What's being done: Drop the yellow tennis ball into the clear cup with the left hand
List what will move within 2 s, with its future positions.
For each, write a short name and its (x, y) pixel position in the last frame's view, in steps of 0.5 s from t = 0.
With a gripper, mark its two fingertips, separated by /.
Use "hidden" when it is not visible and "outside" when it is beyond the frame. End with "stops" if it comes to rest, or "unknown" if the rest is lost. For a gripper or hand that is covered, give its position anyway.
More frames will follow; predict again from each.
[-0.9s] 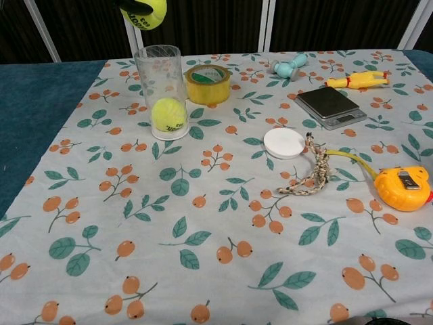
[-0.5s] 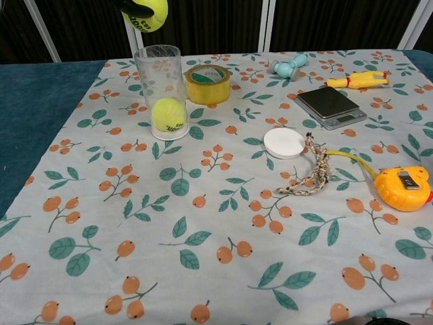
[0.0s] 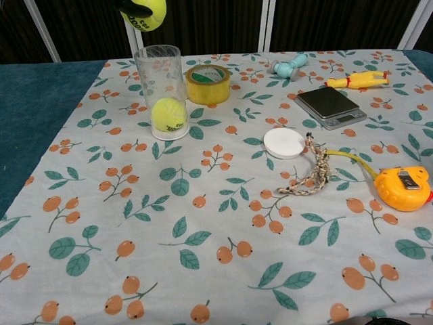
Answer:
yellow tennis ball: (143, 9) (145, 14) (156, 65) (161, 84) (163, 84)
left gripper: (152, 12)/(149, 1) (154, 18)/(151, 6) (149, 30)/(140, 6) outside outside

